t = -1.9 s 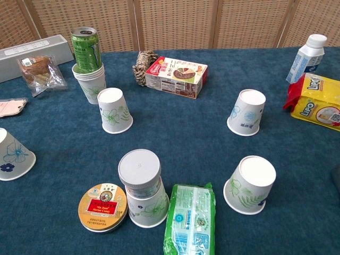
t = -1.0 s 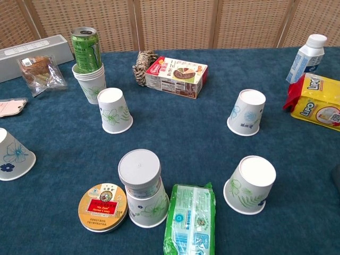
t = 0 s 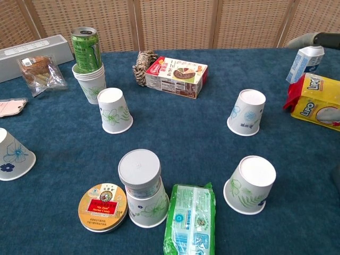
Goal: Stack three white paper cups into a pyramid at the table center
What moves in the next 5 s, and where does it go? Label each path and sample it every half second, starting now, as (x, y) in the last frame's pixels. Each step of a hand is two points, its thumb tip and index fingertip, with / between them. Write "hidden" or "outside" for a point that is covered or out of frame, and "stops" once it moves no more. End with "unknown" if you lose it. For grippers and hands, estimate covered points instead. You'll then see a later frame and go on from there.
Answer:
white paper cup with blue flowers and lettering: (246, 113) (246, 113) (246, 113) (242, 115) (222, 116) (193, 123) (172, 131) (166, 137) (165, 135) (171, 137) (174, 138)
right robot hand: (318, 116)/(287, 46) (279, 122)/(255, 62) (254, 121)/(238, 76) (249, 116)/(238, 92) (229, 116)/(216, 91) (199, 125)/(184, 99) (177, 134)/(161, 108) (170, 142)/(151, 112) (169, 139)/(144, 95) (179, 135)/(149, 79) (208, 108)/(175, 39)

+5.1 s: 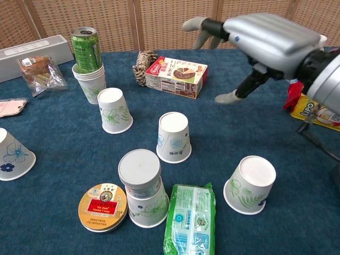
white paper cup with blue flowers and fern: (10, 155) (10, 155) (10, 155) (10, 155) (10, 155) (10, 155) (10, 154) (14, 149) (40, 135) (89, 128) (117, 133)
right robot hand: (216, 99)/(183, 28) (307, 69)/(298, 9) outside outside outside outside outside outside outside outside outside
left robot hand: outside outside outside outside outside (0, 162)/(14, 113) (0, 164)/(15, 125) (3, 158)/(17, 128) (28, 143)/(45, 114) (79, 137)/(95, 107) (110, 141)/(124, 112)

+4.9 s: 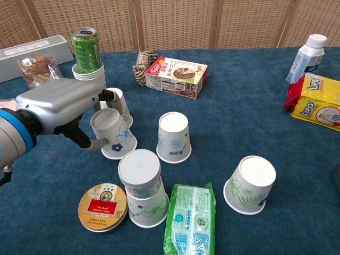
white paper cup with blue flowers and fern: (114, 134) (132, 129) (137, 131) stops
white paper cup with green flower: (115, 111) (115, 111) (115, 111) (115, 111) (115, 111) (115, 111) (115, 111) (112, 112) (112, 89) (123, 72) (142, 90)
left robot hand: (106, 142)/(120, 113) (126, 138)/(138, 109) (132, 138)/(148, 94) (110, 129)/(133, 76) (88, 118)/(113, 67) (95, 117)/(120, 71) (104, 117)/(125, 80) (104, 115)/(117, 89) (101, 92)/(114, 65) (109, 75)/(126, 45) (126, 93)/(148, 62)

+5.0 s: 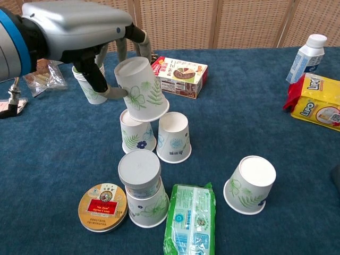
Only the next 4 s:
white paper cup with green flower: (142, 90) (148, 97) (157, 95) (157, 98) (159, 100) stops
left robot hand: (126, 93)/(148, 62) (134, 100)/(154, 69) (143, 99)/(161, 66) (144, 103)/(161, 69) (144, 104)/(165, 68) (132, 100)/(159, 56) (86, 78)/(119, 22) outside outside

